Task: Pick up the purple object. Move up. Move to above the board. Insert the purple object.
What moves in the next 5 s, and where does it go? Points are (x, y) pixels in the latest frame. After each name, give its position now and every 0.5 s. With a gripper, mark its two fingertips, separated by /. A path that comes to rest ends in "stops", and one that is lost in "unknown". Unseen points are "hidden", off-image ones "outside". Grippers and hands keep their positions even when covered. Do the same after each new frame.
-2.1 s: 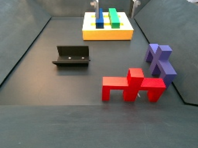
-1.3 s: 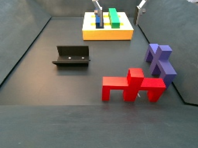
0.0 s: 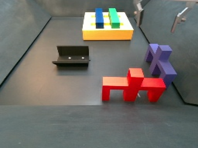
purple three-legged block: (160, 64) (160, 64) (160, 64) (160, 64) (160, 64) (160, 64) (160, 63) (161, 64) (162, 65) (163, 58) (170, 40)
gripper: (140, 24)/(171, 30) (149, 26)/(177, 35) (150, 35)/(171, 47) (153, 39)/(167, 53) (158, 44)/(170, 59) (156, 47)/(167, 62) (159, 50)/(164, 56) (160, 51)/(165, 58) (160, 51)/(166, 58) (161, 44)/(167, 51) (176, 8)/(185, 13)

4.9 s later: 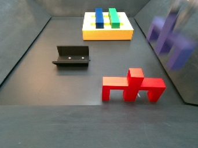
purple three-legged block: (170, 40) hidden hidden hidden hidden hidden hidden hidden (111, 0) (109, 0) (107, 0)
gripper: (170, 20)/(177, 26) outside outside outside outside outside outside outside outside outside outside

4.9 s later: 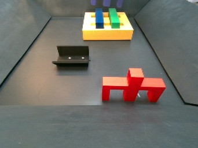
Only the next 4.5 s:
purple three-legged block: (107, 0) (105, 0) (104, 0) (104, 2) (105, 2) (106, 2) (106, 4) (105, 8) stops
gripper: outside outside outside outside outside outside outside outside stops

